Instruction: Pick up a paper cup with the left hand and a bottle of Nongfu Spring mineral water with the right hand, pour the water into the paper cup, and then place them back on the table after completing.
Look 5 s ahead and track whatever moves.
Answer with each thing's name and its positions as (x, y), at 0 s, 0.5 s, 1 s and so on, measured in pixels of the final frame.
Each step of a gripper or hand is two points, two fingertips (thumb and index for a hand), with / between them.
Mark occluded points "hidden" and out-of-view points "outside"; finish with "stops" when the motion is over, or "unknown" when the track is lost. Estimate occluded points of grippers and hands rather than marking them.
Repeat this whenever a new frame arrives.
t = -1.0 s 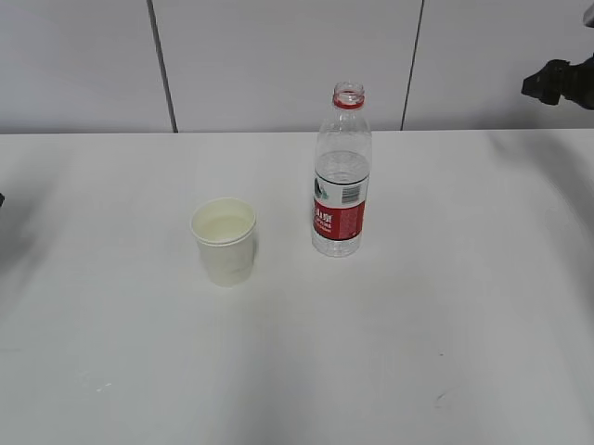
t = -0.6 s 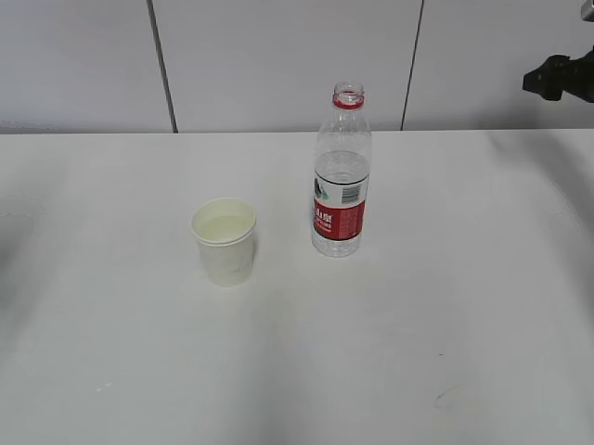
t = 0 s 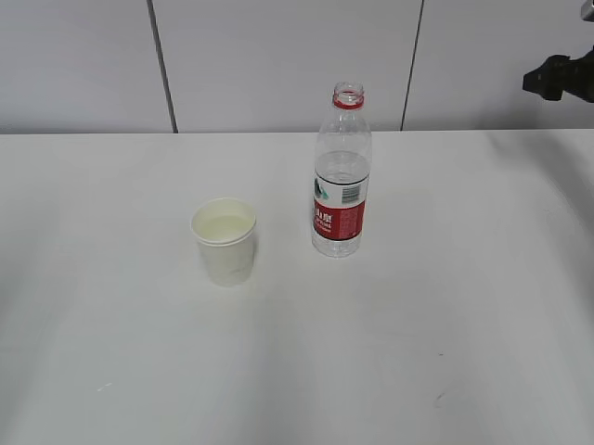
right black robot hand: (552, 98)/(524, 85) (551, 99)/(522, 86) (550, 98)/(521, 85) (549, 85)/(517, 72) (550, 90)/(516, 76) (553, 121)/(515, 105) (554, 137)/(515, 121) outside outside outside outside
robot's right gripper: (531, 87)/(567, 86) (528, 88)/(565, 87) (528, 88)/(564, 87) (521, 77)/(556, 77) (518, 70)/(552, 72) (515, 93)/(546, 96) (533, 141)/(575, 139) (527, 198)/(580, 194) outside outside outside

